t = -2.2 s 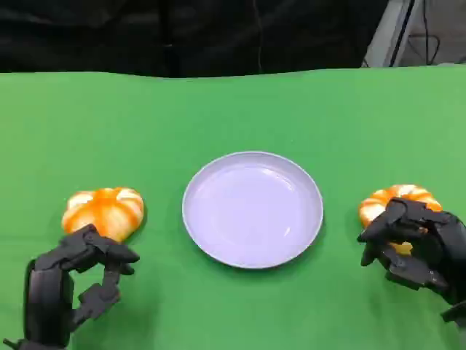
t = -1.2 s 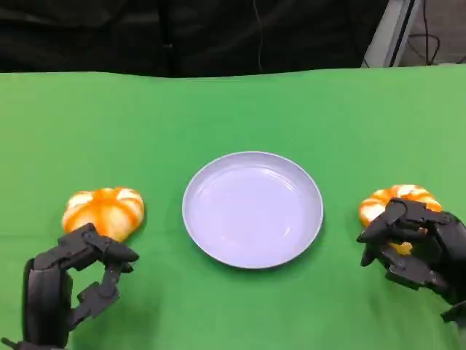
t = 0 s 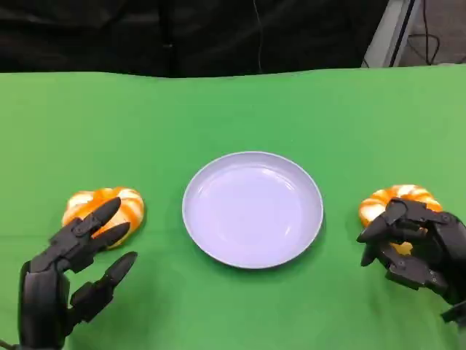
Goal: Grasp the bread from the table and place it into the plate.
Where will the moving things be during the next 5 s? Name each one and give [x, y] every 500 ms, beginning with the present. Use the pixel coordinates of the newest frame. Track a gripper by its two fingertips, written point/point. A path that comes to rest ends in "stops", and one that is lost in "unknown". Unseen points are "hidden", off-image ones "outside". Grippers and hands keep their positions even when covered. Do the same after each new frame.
left gripper: [135, 253]/[119, 198] [142, 261]/[122, 193] [141, 265]/[116, 187] [131, 261]/[101, 182] [128, 257]/[97, 178] [129, 256]/[104, 178] [129, 254]/[114, 179] [128, 244]/[115, 174] [128, 236]/[117, 170] [134, 241]/[123, 177] [142, 251]/[132, 190]

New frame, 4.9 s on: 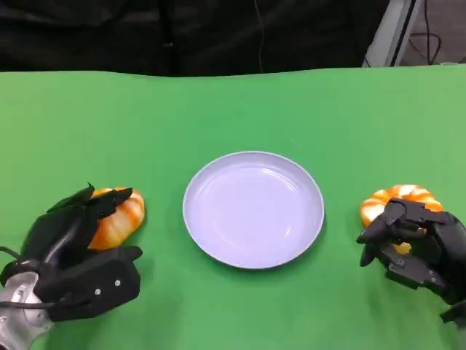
orange striped bread: [103, 218] [103, 218] [103, 218] [103, 218] [103, 218] [105, 219] [106, 219] [106, 217] [115, 212] [131, 200] [137, 191]
left gripper: [141, 252]/[132, 190] [143, 250]/[134, 190] [127, 245]/[132, 190] [125, 244]/[133, 191] [124, 242]/[133, 192] [120, 238]/[133, 201] [121, 236]/[133, 207] [128, 238]/[133, 209] [135, 236]/[141, 206] [151, 226]/[157, 198] [157, 218]/[164, 198]

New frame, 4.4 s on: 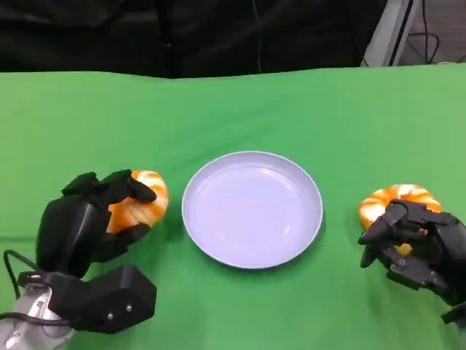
orange striped bread: [130, 202] [136, 193] [142, 183] [160, 184] [182, 186] [203, 188] [221, 186] [237, 180] [257, 184] [256, 191] [252, 201]
left gripper: [149, 227]/[156, 198] [156, 220]/[163, 198] [163, 212]/[170, 198] [180, 214]/[187, 202] [199, 217]/[207, 207] [218, 220]/[227, 211] [237, 218]/[246, 209] [250, 214]/[261, 206] [269, 219]/[279, 210] [268, 222]/[278, 211] [264, 230]/[278, 215]

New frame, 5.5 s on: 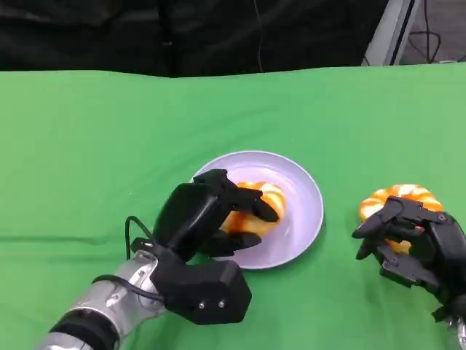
orange striped bread: [249, 210] [250, 207] [256, 207] [265, 207] [275, 207] stops
left gripper: [261, 239]/[277, 219] [259, 240]/[276, 207] [260, 235]/[275, 192] [262, 227]/[275, 176] [265, 220]/[274, 159] [266, 217]/[276, 153] [261, 212]/[269, 146] [234, 203]/[234, 132] [208, 203]/[204, 128] [176, 203]/[167, 129] [146, 210]/[131, 138]

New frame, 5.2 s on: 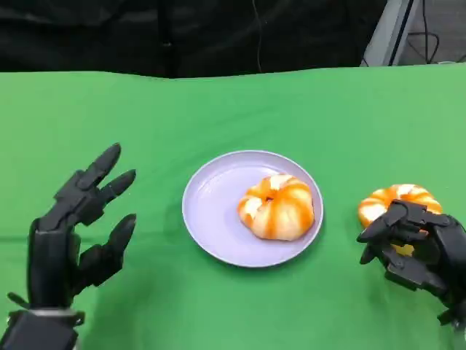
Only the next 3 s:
left gripper: [135, 214]/[119, 144] [124, 226]/[108, 158] [128, 237]/[109, 176] [130, 244]/[127, 198] [123, 248]/[131, 218] [116, 252]/[135, 239] [111, 254]/[137, 251]
right gripper: [373, 243]/[357, 239] [375, 244]/[358, 240] [376, 242]/[359, 238] [377, 241]/[360, 237] [378, 240]/[361, 236] stops

